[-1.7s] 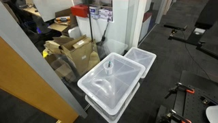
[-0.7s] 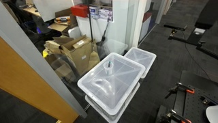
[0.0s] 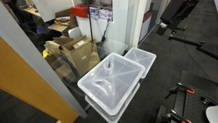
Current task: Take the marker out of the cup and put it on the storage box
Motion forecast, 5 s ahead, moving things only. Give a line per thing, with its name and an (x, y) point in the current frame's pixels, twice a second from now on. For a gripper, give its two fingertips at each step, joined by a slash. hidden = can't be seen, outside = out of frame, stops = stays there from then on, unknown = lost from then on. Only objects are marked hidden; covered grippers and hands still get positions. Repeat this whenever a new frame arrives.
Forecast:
gripper: (170, 30)/(159, 34) (158, 29)/(144, 34) (149, 29)/(134, 32) (141, 37)/(125, 39) (137, 43)/(122, 45) (137, 43)/(122, 45) (132, 47)/(118, 47) (126, 50)/(113, 50) (119, 53)/(107, 53) (118, 57)/(106, 56) (117, 58)/(106, 57)

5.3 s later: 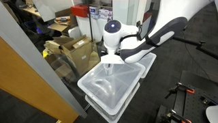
gripper: (117, 58)/(106, 57) (115, 60)/(105, 59) (114, 60)/(105, 59) (113, 61)/(105, 60) (112, 63)/(106, 62) (112, 64)/(106, 63) (112, 65)/(106, 64) (112, 65)/(107, 64) (112, 65)/(107, 64) (111, 65)/(109, 65) (110, 64)/(109, 64)

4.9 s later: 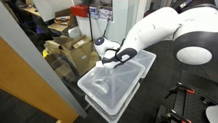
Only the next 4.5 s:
teal marker: (109, 67) hidden hidden hidden hidden (125, 52) (124, 52) (124, 57) (122, 63) (121, 63)
gripper: (110, 65)/(109, 64) (109, 64)/(108, 64) (107, 61)/(105, 61) (110, 56)/(108, 56) (119, 51)/(117, 50) (127, 48)/(125, 47) (129, 48)/(127, 47) (129, 49)/(127, 47) (132, 51)/(125, 45) (132, 50)/(124, 44)

